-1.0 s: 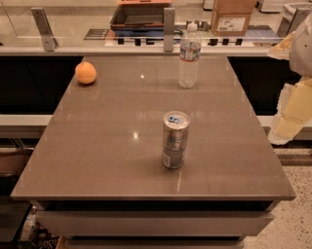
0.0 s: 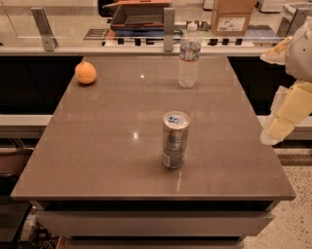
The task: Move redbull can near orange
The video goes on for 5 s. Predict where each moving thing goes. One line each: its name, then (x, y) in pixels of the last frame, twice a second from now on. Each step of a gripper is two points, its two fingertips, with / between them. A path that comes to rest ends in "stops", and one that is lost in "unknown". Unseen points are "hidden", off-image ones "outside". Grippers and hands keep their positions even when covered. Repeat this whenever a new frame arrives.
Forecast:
silver Red Bull can: (175, 140) (175, 140) (175, 140) (175, 140) (175, 140) (175, 140) (174, 141) (173, 143) (173, 144) (170, 142) (169, 135)
white gripper with yellow fingers: (264, 141)/(262, 57) (244, 154)/(241, 77) (226, 163)/(221, 91) (208, 171)/(202, 100) (194, 174)/(188, 106) (185, 179)/(181, 110) (176, 172)/(176, 117) (168, 160)/(172, 127) (164, 155)/(169, 130) (162, 152)/(167, 128) (160, 144)/(166, 121)

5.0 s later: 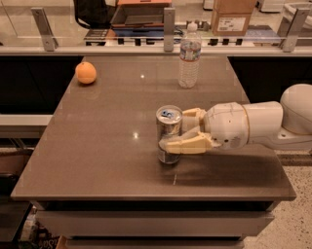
silver Red Bull can: (169, 135) (156, 106) (137, 83) (129, 67) (123, 59) (120, 62) (114, 65) (109, 67) (104, 67) (102, 68) (101, 69)
white gripper with yellow fingers: (160, 144)/(166, 121) (147, 114)/(152, 93) (127, 90)/(135, 71) (118, 72)/(126, 57) (113, 61)/(121, 50) (110, 64)/(117, 53) (105, 67)/(112, 55) (99, 69)/(106, 57) (94, 70)/(101, 58) (93, 70)/(100, 59) (91, 70)/(98, 59)

